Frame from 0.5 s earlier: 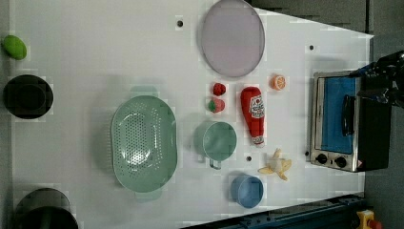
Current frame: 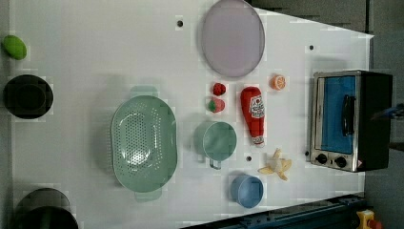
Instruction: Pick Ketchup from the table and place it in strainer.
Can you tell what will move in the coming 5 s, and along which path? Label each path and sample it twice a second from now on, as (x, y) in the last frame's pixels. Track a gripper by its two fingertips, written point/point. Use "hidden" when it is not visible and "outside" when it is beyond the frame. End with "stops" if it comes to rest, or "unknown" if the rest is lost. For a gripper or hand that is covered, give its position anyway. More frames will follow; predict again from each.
red plush ketchup bottle: (253, 114) (253, 114) (253, 114) (253, 114) (253, 114) (253, 114) (255, 112) (280, 110) (316, 107) (322, 105) (256, 116)
black robot gripper: (372, 116)/(401, 110) (336, 118)/(369, 114) (300, 119)/(337, 117) (280, 115)/(315, 115) (258, 118)/(287, 117) (244, 124)/(266, 122) (245, 121)/(260, 121) (270, 121)/(286, 120) (304, 117)/(322, 117) (306, 114)/(326, 115) (242, 128)/(261, 128)

